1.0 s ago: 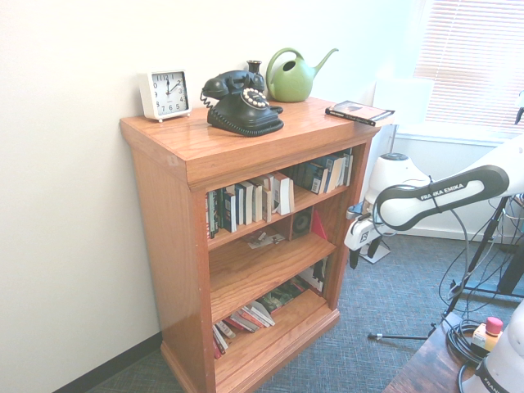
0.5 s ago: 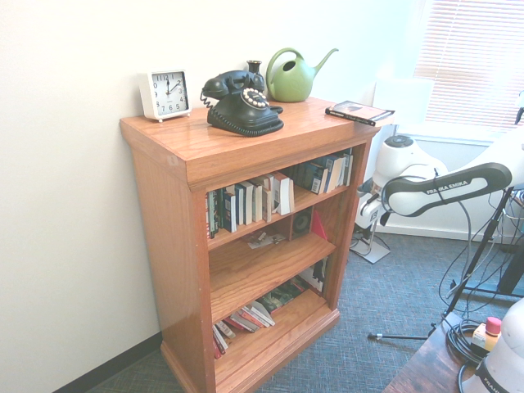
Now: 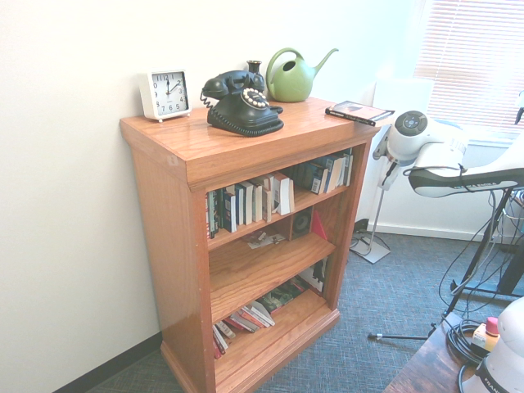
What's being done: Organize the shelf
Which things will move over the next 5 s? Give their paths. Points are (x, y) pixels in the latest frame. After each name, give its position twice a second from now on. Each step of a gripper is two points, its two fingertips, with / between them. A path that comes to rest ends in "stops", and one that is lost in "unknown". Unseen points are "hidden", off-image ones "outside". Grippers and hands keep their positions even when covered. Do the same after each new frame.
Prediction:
thin dark book: (360, 113) (360, 113) (360, 113) (360, 113) (360, 113) (360, 113) (361, 112) (371, 109) (395, 117) (381, 160) (357, 182)
robot gripper: (380, 183)/(394, 170) (385, 149)/(392, 131) (373, 136)/(380, 115) (368, 130)/(374, 111) (368, 132)/(375, 112) (370, 125)/(373, 117) (372, 122)/(373, 117) (379, 120)/(382, 115) (399, 129)/(402, 126) (384, 170)/(388, 168) (360, 192)/(364, 189)

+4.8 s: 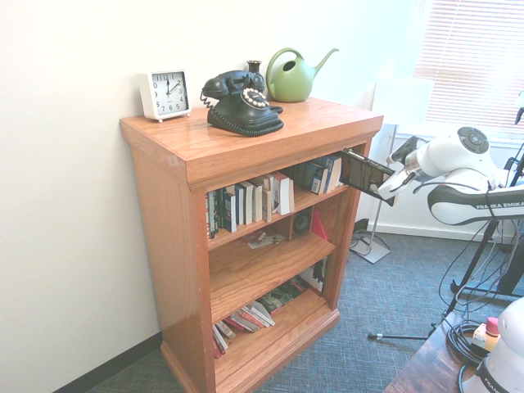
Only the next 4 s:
thin dark book: (368, 177) (339, 189) (323, 193) (316, 194) (308, 194) (299, 192) (294, 191) stops
robot gripper: (372, 188)/(376, 185) (343, 199)/(347, 196) (325, 202)/(329, 200) (317, 203)/(321, 201) (309, 204)/(313, 201) (301, 202)/(305, 200) (296, 200)/(300, 197) (293, 200)/(301, 195) (291, 201)/(304, 193)

